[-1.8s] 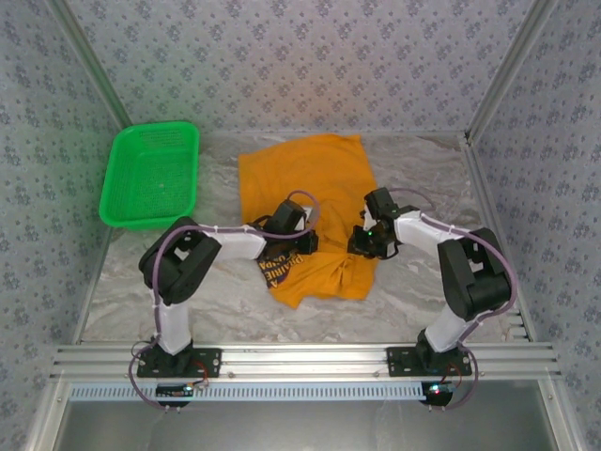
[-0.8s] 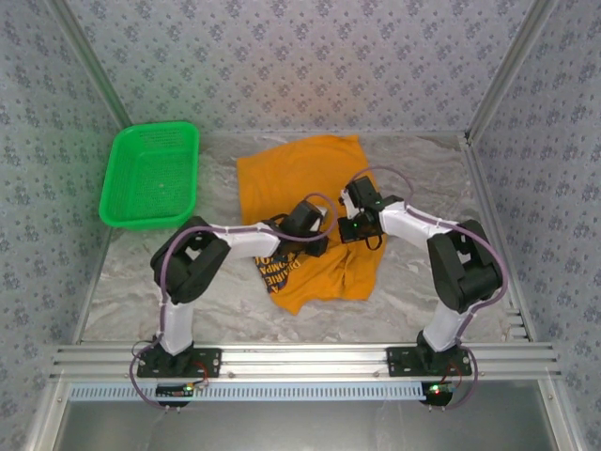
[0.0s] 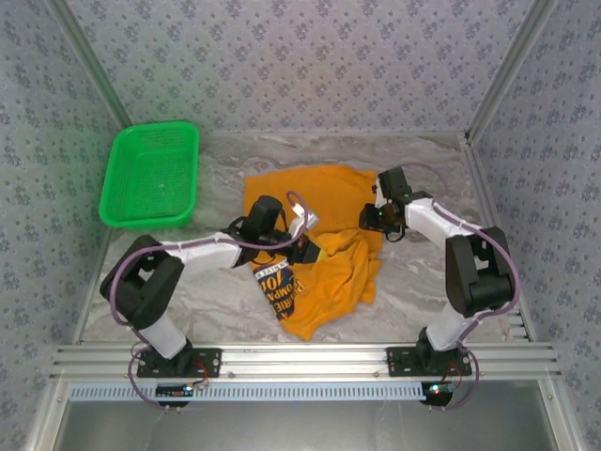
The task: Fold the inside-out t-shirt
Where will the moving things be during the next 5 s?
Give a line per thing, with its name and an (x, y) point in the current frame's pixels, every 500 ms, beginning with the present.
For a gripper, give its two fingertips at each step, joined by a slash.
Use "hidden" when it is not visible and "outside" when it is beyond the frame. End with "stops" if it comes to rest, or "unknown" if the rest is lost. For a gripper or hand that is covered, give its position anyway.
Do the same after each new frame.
robot's left gripper: (325, 254)/(325, 254) (319, 254)/(319, 254) (320, 252)/(320, 252) (320, 248)/(320, 248) (321, 245)/(321, 245) (302, 238)/(307, 238) (332, 255)/(341, 259) (327, 255)/(333, 257) (316, 261)/(316, 262) (309, 261)/(315, 268) (333, 260)/(341, 266)
robot's right gripper: (362, 224)/(370, 225) (336, 243)/(344, 243) (328, 249)/(339, 248) (334, 260)/(342, 259) (335, 244)/(335, 244) (344, 261)/(344, 261) (365, 246)/(366, 246) (346, 266)/(357, 264) (367, 235)/(367, 235) (363, 245)/(374, 245) (346, 253)/(354, 254)

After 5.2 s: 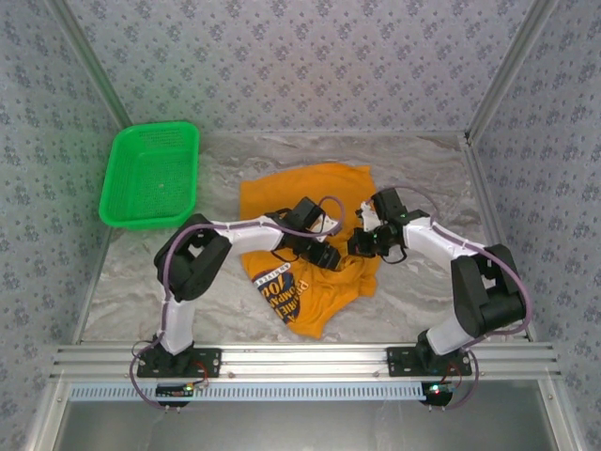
robot's left gripper: (328, 260)/(337, 264) (312, 237)/(312, 237) (316, 241)/(325, 247) (332, 243)/(334, 244) (310, 244)/(310, 244) (317, 233)/(317, 233) (317, 242)/(317, 242) (296, 245)/(296, 245) (291, 251)/(300, 253) (316, 246)/(326, 251) (310, 247)/(321, 252)
robot's right gripper: (348, 252)/(348, 252) (340, 245)/(340, 245) (342, 239)/(348, 241) (342, 249)/(352, 250) (347, 246)/(347, 246) (333, 249)/(344, 246) (333, 255)/(334, 255) (334, 248)/(334, 248) (355, 254)/(358, 256) (344, 247)/(357, 245) (342, 243)/(342, 243)

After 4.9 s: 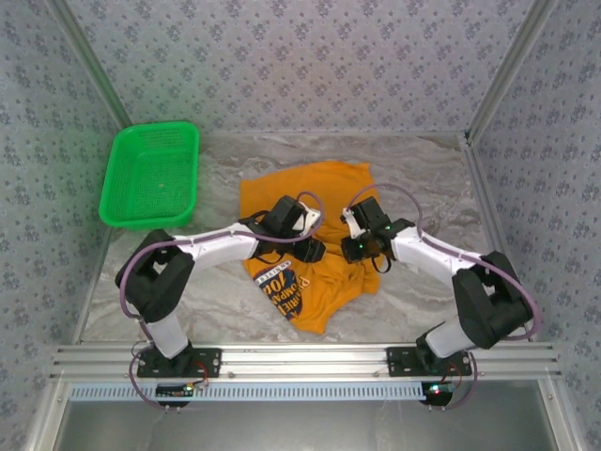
robot's left gripper: (311, 248)/(322, 253) (306, 238)/(316, 244) (321, 236)/(328, 245) (324, 232)/(328, 238) (321, 230)/(321, 230) (310, 223)/(310, 223) (310, 217)/(310, 217) (313, 222)/(313, 222) (310, 226)/(310, 226) (296, 246)/(296, 246) (296, 248)/(296, 248)
robot's right gripper: (346, 251)/(349, 250) (341, 219)/(342, 218) (335, 228)/(335, 228) (333, 230)/(333, 230) (343, 223)/(344, 223) (336, 217)/(349, 212) (323, 259)/(327, 242) (314, 239)/(314, 237) (326, 241)/(326, 240) (303, 301)/(297, 290) (318, 281)/(313, 267)

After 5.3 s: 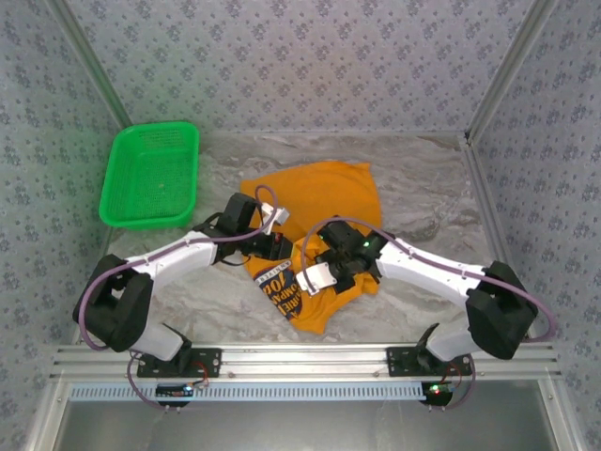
robot's left gripper: (296, 252)/(296, 252) (284, 248)/(284, 248) (260, 239)/(266, 241) (281, 236)/(292, 238) (302, 249)/(309, 248) (327, 293)/(333, 299) (254, 252)/(272, 251) (256, 263)/(274, 253) (271, 266)/(286, 249) (287, 264)/(296, 256) (289, 267)/(291, 267)
robot's right gripper: (319, 282)/(319, 281) (319, 289)/(319, 289) (316, 273)/(320, 249) (347, 242)/(366, 237) (327, 245)/(346, 241) (314, 213)/(333, 209) (289, 239)/(306, 229) (297, 247)/(297, 247) (301, 284)/(301, 283) (301, 284)/(302, 281) (308, 230)/(336, 212)

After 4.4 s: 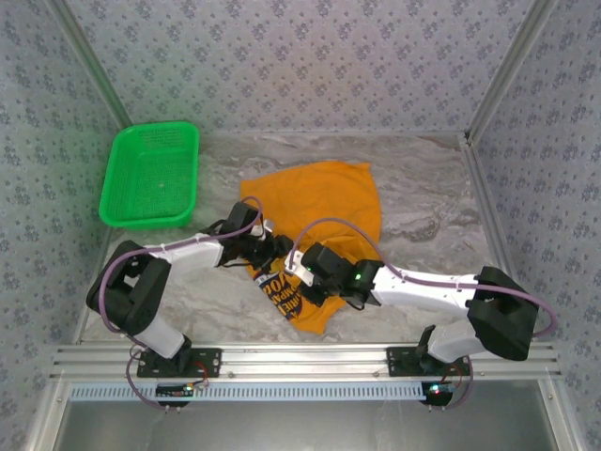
orange t-shirt: (311, 238) (310, 241) (309, 245) (309, 246) (309, 247) (312, 230) (324, 212) (335, 214) (323, 233) (321, 232) (327, 221)
robot's left gripper: (286, 265)/(297, 254) (287, 263)/(288, 262) (303, 276)/(303, 276) (305, 269)/(306, 269) (305, 271)/(305, 271) (294, 258)/(294, 258) (268, 160)/(269, 161) (262, 214)/(262, 215) (248, 238)/(249, 238) (247, 235)/(248, 236) (231, 212)/(231, 212)
robot's right gripper: (301, 284)/(302, 282) (303, 258)/(324, 238) (312, 187)/(335, 185) (310, 209)/(325, 209) (311, 230)/(316, 230) (328, 205)/(328, 205) (381, 134)/(382, 134) (369, 213)/(372, 215) (371, 245)/(391, 252) (384, 260)/(396, 266) (413, 211)/(413, 211)

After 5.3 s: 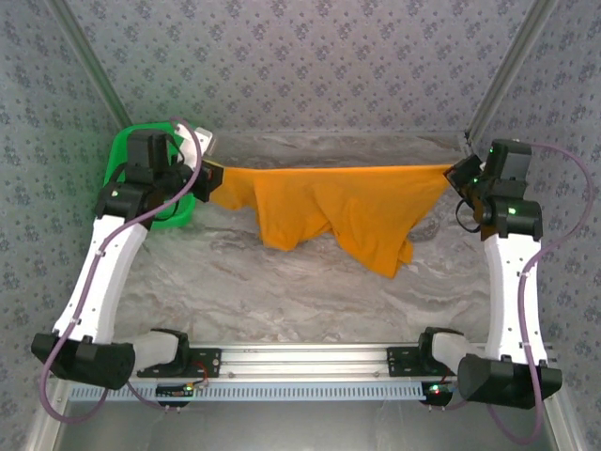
orange t-shirt: (335, 206) (327, 194) (324, 192) (328, 208) (332, 224) (326, 211) (315, 179) (316, 214) (312, 234) (310, 246) (310, 246)
robot's left gripper: (221, 170)/(222, 170) (199, 136)/(200, 137) (226, 102)/(227, 103) (220, 114)/(221, 115) (223, 124)/(224, 125) (236, 118)/(237, 119) (188, 119)/(189, 120) (229, 55)/(230, 56) (256, 149)/(272, 152) (250, 160)/(271, 163) (239, 202)/(253, 202)
robot's right gripper: (458, 170)/(458, 170) (468, 146)/(468, 146) (435, 122)/(436, 123) (483, 112)/(483, 113) (471, 122)/(471, 122) (450, 120)/(450, 121) (483, 131)/(484, 131) (457, 104)/(457, 104) (400, 157)/(409, 167) (392, 197)/(404, 208) (390, 228)/(400, 234)

